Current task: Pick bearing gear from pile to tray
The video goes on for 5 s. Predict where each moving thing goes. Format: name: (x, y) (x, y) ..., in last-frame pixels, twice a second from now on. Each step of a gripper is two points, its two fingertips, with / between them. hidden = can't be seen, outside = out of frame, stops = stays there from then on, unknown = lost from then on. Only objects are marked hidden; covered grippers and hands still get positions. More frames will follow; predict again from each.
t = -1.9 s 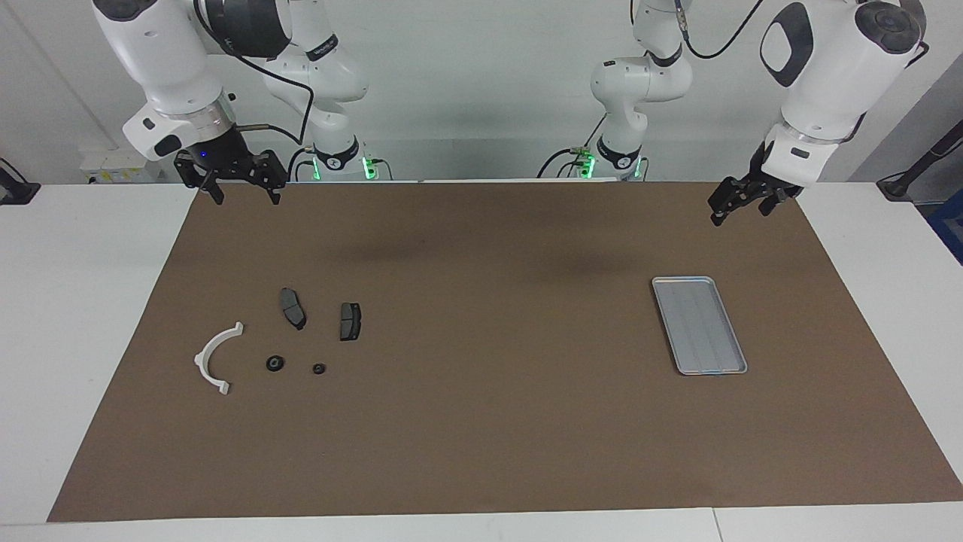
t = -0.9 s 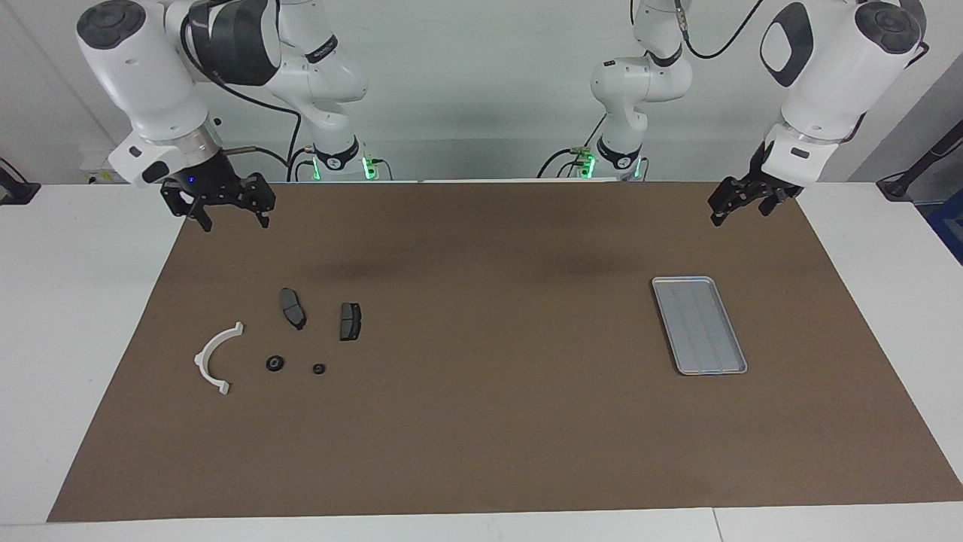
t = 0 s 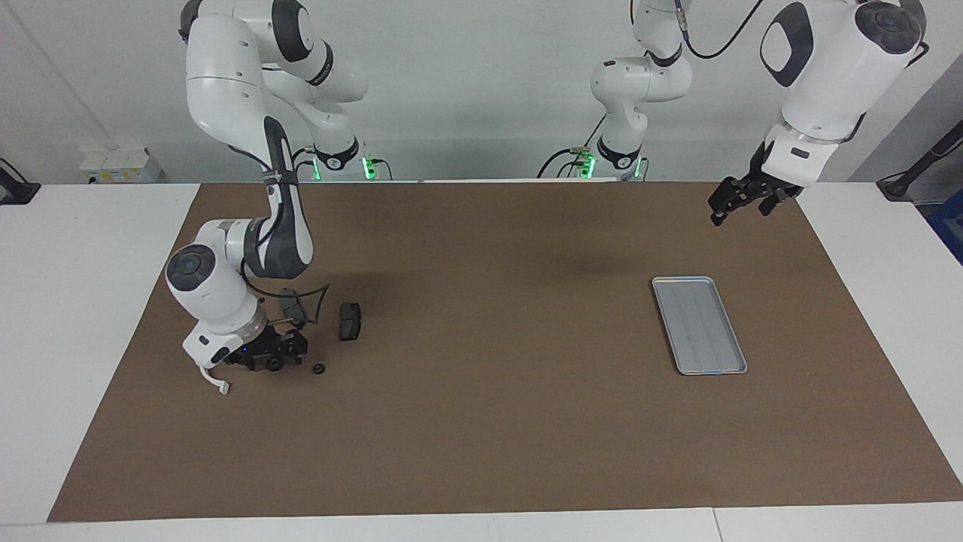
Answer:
larger black bearing gear: (275, 363) (275, 363) (263, 351) (335, 302) (486, 258) (491, 279) (495, 293) (491, 301) stops
robot's left gripper: (719, 221)/(764, 211) (719, 221)/(764, 211) (719, 221)/(764, 211) (719, 221)/(764, 211) (719, 221)/(764, 211) (719, 221)/(764, 211) (719, 221)/(764, 211) (719, 221)/(764, 211) (719, 221)/(763, 211) (699, 221)/(745, 213) (616, 238)/(658, 229)
robot's right gripper: (254, 367)/(298, 361) (258, 369)/(292, 364) (258, 355)/(275, 353) (327, 305)/(346, 304) (475, 261)/(492, 261) (484, 286)/(499, 285) (488, 297)/(503, 296) (484, 306)/(498, 305) (451, 299)/(484, 301) (315, 304)/(366, 298) (279, 344)/(327, 335)

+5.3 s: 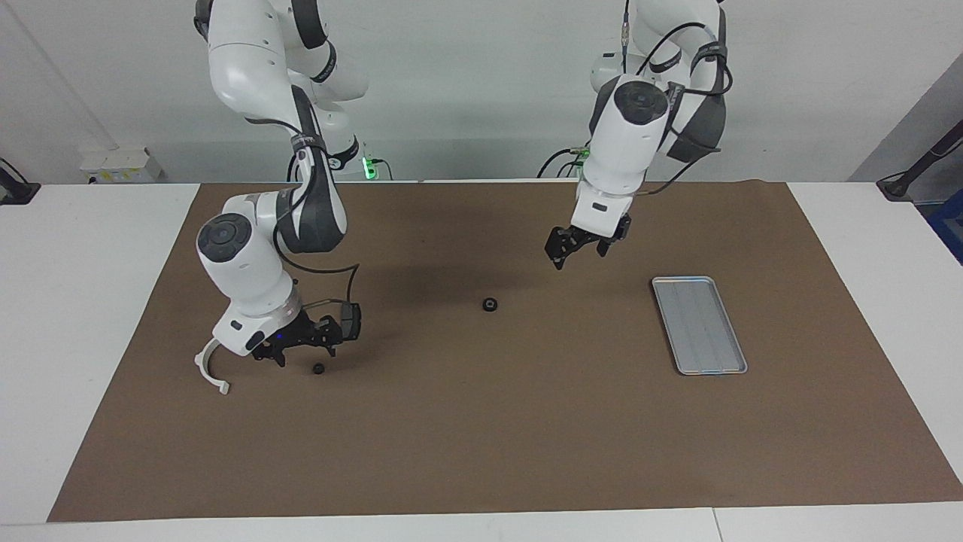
larger black bearing gear: (489, 304) (489, 304) (489, 304) (489, 304) (489, 304) (537, 293) (631, 281) (688, 281) (682, 294) stops
smaller black bearing gear: (319, 369) (319, 369) (319, 369) (319, 369) (315, 358) (316, 335) (399, 296) (481, 270) (514, 278) (513, 301) (509, 313)
robot's left gripper: (560, 267)/(599, 255) (486, 301)/(522, 287) (475, 312)/(509, 298) (475, 311)/(502, 299) (484, 311)/(496, 304) (540, 298)/(553, 291) (646, 275)/(660, 271) (685, 285)/(699, 283) (675, 300)/(689, 298) stops
robot's right gripper: (284, 363)/(331, 354) (289, 371)/(333, 363) (295, 370)/(339, 361) (302, 369)/(337, 363) (309, 357)/(320, 355) (309, 328)/(322, 325) (393, 297)/(405, 297) (487, 254)/(499, 255) (508, 278)/(519, 278) (508, 300)/(519, 300) (505, 313)/(515, 313)

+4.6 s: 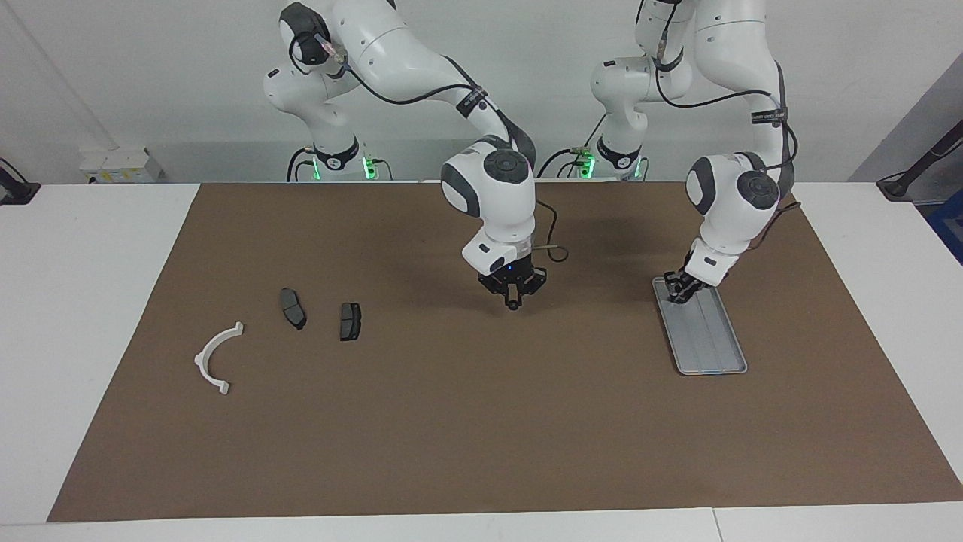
smaller black bearing gear: (513, 304) (509, 315) (507, 318) (507, 318) (507, 318) (507, 318) (507, 318) (507, 318) (506, 319) (545, 316) (639, 315)
robot's left gripper: (675, 300)/(688, 298) (671, 301)/(694, 297) (680, 302)/(707, 297) (634, 311)/(661, 300) (569, 304)/(597, 291) (500, 318)/(528, 301) (492, 323)/(518, 308) (498, 326)/(517, 315) (504, 324)/(512, 319) (545, 321)/(553, 315) (650, 314)/(659, 310)
robot's right gripper: (509, 304)/(519, 304) (505, 313)/(514, 313) (495, 315)/(519, 315) (436, 321)/(482, 320) (275, 334)/(327, 321) (239, 233)/(294, 227) (237, 224)/(290, 221) (231, 227)/(285, 225) stops

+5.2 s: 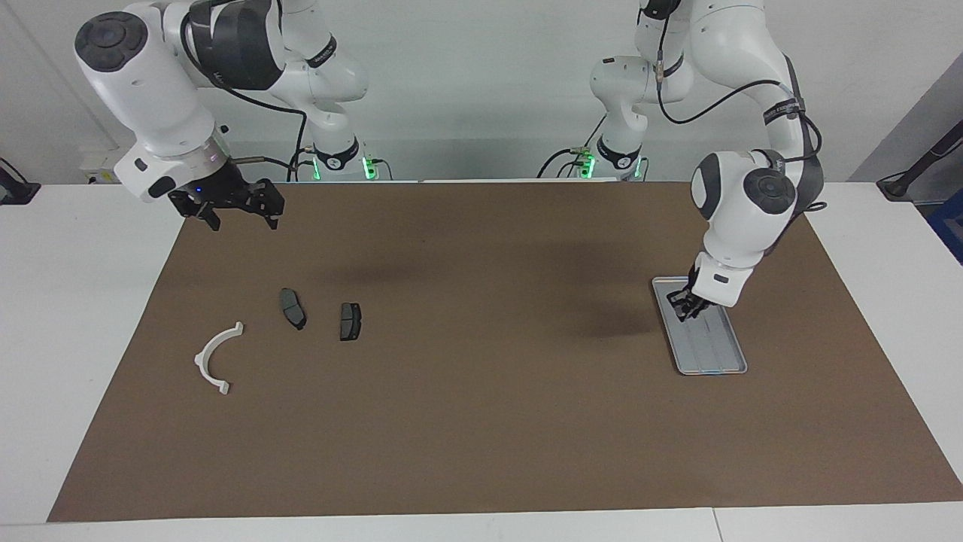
smaller black bearing gear: (683, 315) (696, 328) stops
robot's left gripper: (684, 320)/(694, 317) (698, 333)/(708, 331) (703, 335)/(712, 333) (700, 338)/(708, 335) (699, 338)/(707, 335) (697, 339)/(713, 334) (720, 307)/(736, 302) (733, 246)/(754, 241) (722, 243)/(762, 233) (727, 238)/(769, 229) (728, 226)/(772, 218)

